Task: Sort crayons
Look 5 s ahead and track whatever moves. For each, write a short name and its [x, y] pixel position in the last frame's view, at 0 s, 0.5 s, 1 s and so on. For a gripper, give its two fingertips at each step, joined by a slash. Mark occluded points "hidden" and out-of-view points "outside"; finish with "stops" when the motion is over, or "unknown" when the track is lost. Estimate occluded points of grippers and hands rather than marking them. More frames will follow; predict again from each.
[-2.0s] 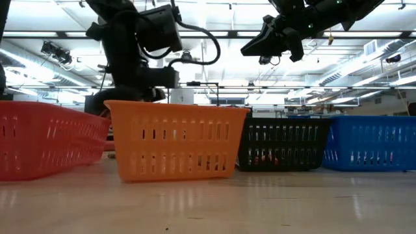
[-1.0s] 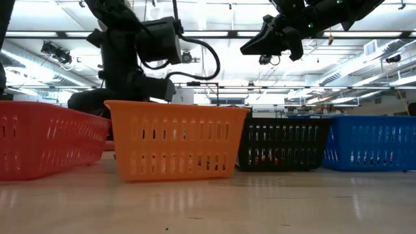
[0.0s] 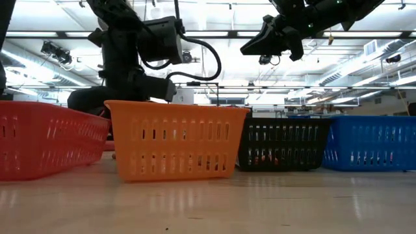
robot's left gripper: [132, 158]/[131, 158] [137, 136]/[136, 136] [171, 98]/[170, 99] [191, 86]/[189, 86] [176, 144]/[171, 145] [177, 143]/[165, 147] [195, 92]/[188, 95] [180, 132]/[175, 134] [179, 141]/[174, 144] [184, 142]/[178, 144] [183, 149]/[177, 152]
robot's right gripper: [243, 53]/[242, 51] [243, 53]/[242, 51] [245, 57]/[244, 55] [248, 61]/[248, 59] [249, 64]/[248, 61] stops

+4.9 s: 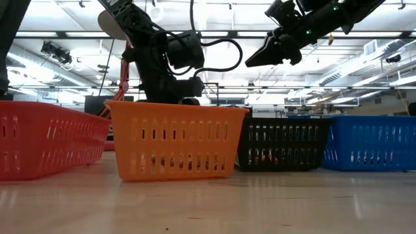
robot's left gripper: [183, 149]/[177, 151] [181, 155]/[175, 158] [174, 158]/[173, 159] [163, 150]/[162, 151] [144, 112]/[144, 112] [89, 88]/[90, 87] [57, 98]/[61, 95] [94, 99]/[102, 94] [151, 111]/[156, 108] [171, 138]/[174, 137] [193, 141]/[192, 142]
robot's right gripper: [247, 65]/[247, 64] [247, 64]/[246, 63] [247, 64]/[246, 63] [246, 63]/[246, 62] [248, 68]/[247, 67] [247, 58]/[249, 57] [246, 44]/[248, 44] [246, 49]/[248, 48] [245, 54]/[247, 54] [247, 61]/[248, 60] [249, 67]/[250, 66]

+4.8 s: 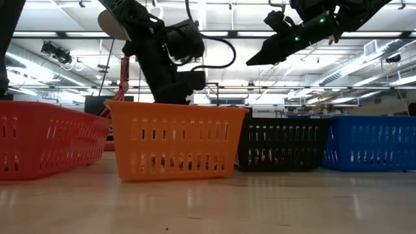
robot's left gripper: [187, 138]/[188, 139] [193, 149]/[191, 151] [189, 155]/[187, 158] [186, 150]/[184, 152] [188, 144]/[184, 146] [188, 151]/[185, 153] [185, 158]/[182, 160] [181, 160]/[181, 160] [169, 139]/[169, 139] [137, 110]/[137, 109] [107, 89]/[108, 88]
robot's right gripper: [247, 63]/[249, 63] [251, 71]/[252, 71] [251, 72]/[252, 71] [251, 72]/[252, 71] [251, 71]/[252, 71] [250, 70]/[251, 70] [250, 70]/[251, 70] [250, 70]/[251, 70] [250, 70]/[251, 70] [251, 74]/[252, 73] [245, 56]/[246, 56]

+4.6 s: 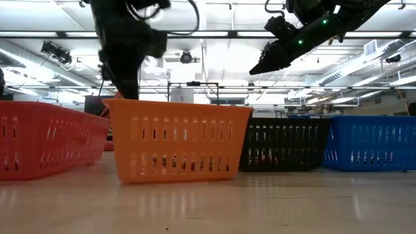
robot's left gripper: [134, 104]/[135, 103] [97, 86]/[98, 85] [72, 101]/[73, 100] [68, 106]/[76, 101] [133, 104]/[139, 100] [188, 116]/[191, 116] [196, 137]/[195, 139] [202, 149]/[202, 151] [193, 159]/[193, 161] [183, 155]/[183, 155] [171, 119]/[171, 119]
robot's right gripper: [251, 73]/[252, 72] [244, 52]/[246, 52] [243, 40]/[244, 40] [243, 39]/[244, 39] [242, 46]/[244, 46] [242, 55]/[243, 54] [248, 68]/[249, 67] [249, 69]/[249, 68] [249, 69]/[249, 68] [249, 69]/[250, 68] [250, 61]/[252, 60]

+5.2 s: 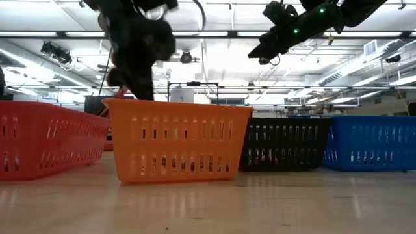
robot's left gripper: [149, 104]/[150, 103] [88, 79]/[89, 77] [59, 111]/[62, 110] [84, 99]/[91, 94] [150, 104]/[155, 104] [192, 128]/[192, 132] [208, 135]/[206, 137] [211, 138]/[207, 139] [212, 154]/[209, 156] [206, 161]/[204, 162] [200, 157]/[200, 157]
robot's right gripper: [249, 56]/[251, 55] [246, 36]/[249, 36] [244, 27]/[247, 26] [242, 27]/[244, 27] [242, 47]/[244, 46] [252, 73]/[253, 73] [257, 81]/[258, 81] stops

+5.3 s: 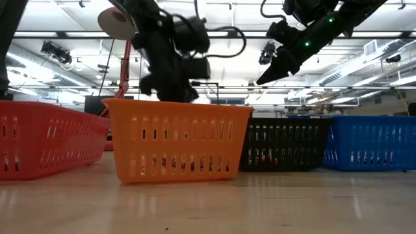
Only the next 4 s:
robot's left gripper: [190, 129]/[189, 129] [147, 72]/[146, 71] [52, 93]/[45, 92] [46, 132]/[25, 134] [135, 92]/[117, 97] [182, 100]/[177, 104] [215, 115]/[211, 117] [224, 136]/[220, 138] [217, 154]/[213, 156]
robot's right gripper: [258, 83]/[259, 82] [252, 73]/[253, 72] [241, 48]/[243, 48] [240, 43]/[241, 42] [245, 61]/[246, 61] [255, 88]/[255, 87] [258, 113]/[258, 112] [259, 110]/[259, 109] [258, 108]/[259, 108]

